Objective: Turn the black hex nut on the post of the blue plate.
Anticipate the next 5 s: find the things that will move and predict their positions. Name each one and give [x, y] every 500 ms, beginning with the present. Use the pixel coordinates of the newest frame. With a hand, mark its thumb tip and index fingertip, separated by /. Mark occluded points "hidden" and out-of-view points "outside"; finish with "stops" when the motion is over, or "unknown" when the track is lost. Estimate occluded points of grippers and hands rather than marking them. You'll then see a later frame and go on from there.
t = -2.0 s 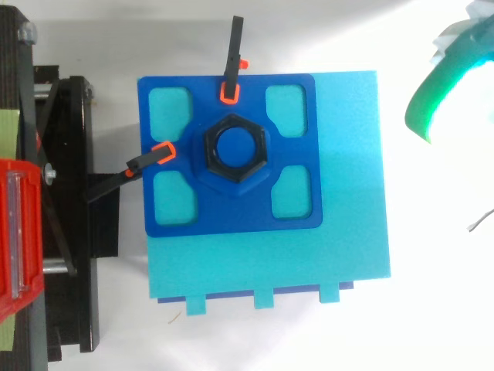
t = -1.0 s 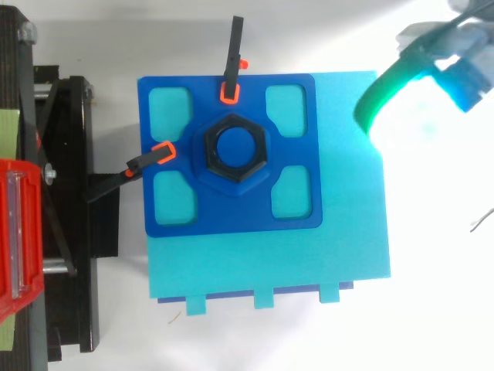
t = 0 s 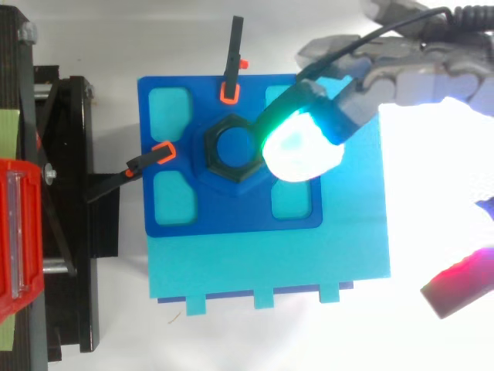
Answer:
five-fingered robot hand: [440, 274]/[293, 155] [302, 269]/[211, 165] [229, 275]/[155, 168] [181, 282]/[120, 182] [208, 263]/[157, 172] [215, 249]/[164, 162] [225, 238]/[175, 152] [236, 226]/[185, 143] [242, 218]/[190, 137] [249, 207]/[194, 126] [248, 205]/[190, 122]

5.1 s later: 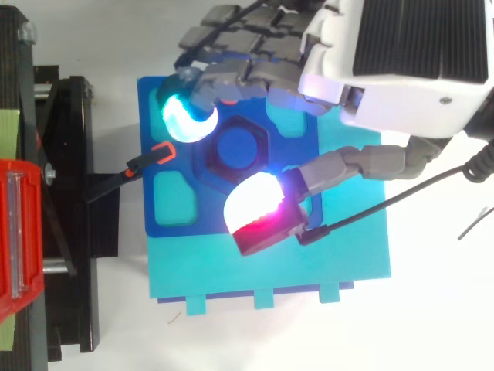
five-fingered robot hand: [247, 206]/[188, 122] [218, 230]/[151, 140] [223, 230]/[158, 144] [235, 223]/[174, 142] [246, 210]/[186, 134] [257, 202]/[192, 129] [261, 201]/[192, 130] [269, 195]/[200, 122] [281, 184]/[213, 110] [290, 170]/[225, 100] [252, 197]/[171, 109]

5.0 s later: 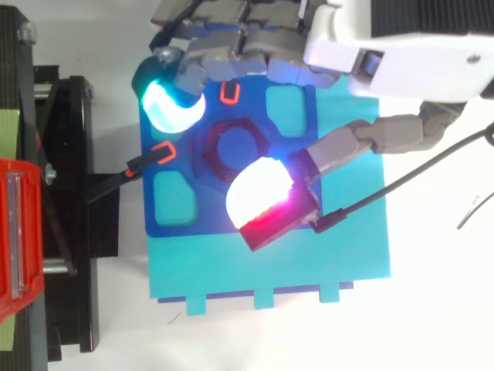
five-fingered robot hand: [252, 197]/[171, 109] [219, 229]/[148, 145] [227, 242]/[165, 164] [240, 238]/[177, 165] [251, 231]/[185, 163] [264, 216]/[196, 150] [277, 182]/[208, 107] [254, 193]/[184, 112] [229, 241]/[162, 158] [231, 262]/[171, 180] [238, 249]/[180, 171]

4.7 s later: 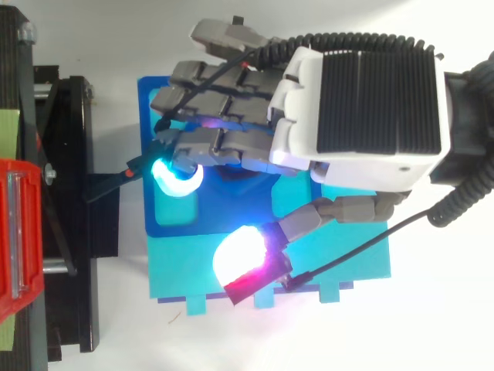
five-fingered robot hand: [235, 259]/[176, 179] [240, 242]/[183, 166] [248, 230]/[189, 157] [259, 205]/[196, 136] [271, 181]/[207, 117] [269, 179]/[203, 115] [255, 205]/[188, 135] [239, 243]/[176, 169] [240, 254]/[178, 181] [244, 258]/[183, 186] [248, 262]/[188, 191]

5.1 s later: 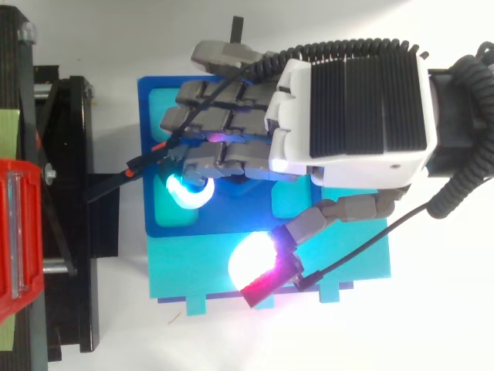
five-fingered robot hand: [249, 263]/[189, 192] [254, 242]/[191, 176] [261, 219]/[192, 157] [272, 194]/[198, 134] [280, 179]/[206, 121] [275, 187]/[200, 126] [263, 206]/[186, 140] [255, 218]/[182, 151] [246, 230]/[177, 163] [247, 217]/[182, 153] [253, 195]/[189, 133]

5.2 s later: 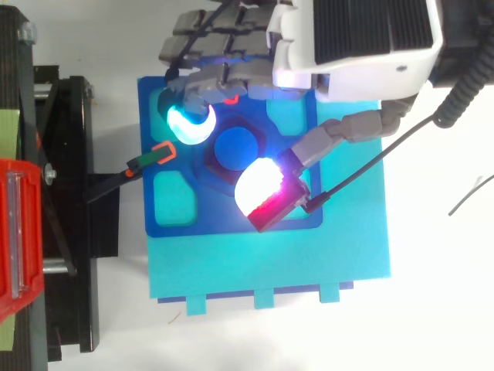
five-fingered robot hand: [255, 188]/[191, 127] [268, 162]/[201, 104] [257, 187]/[180, 115] [247, 220]/[171, 139] [238, 257]/[168, 173] [243, 244]/[175, 163] [248, 232]/[182, 153] [253, 219]/[189, 143] [266, 202]/[197, 131] [283, 185]/[209, 117] [286, 186]/[209, 116]

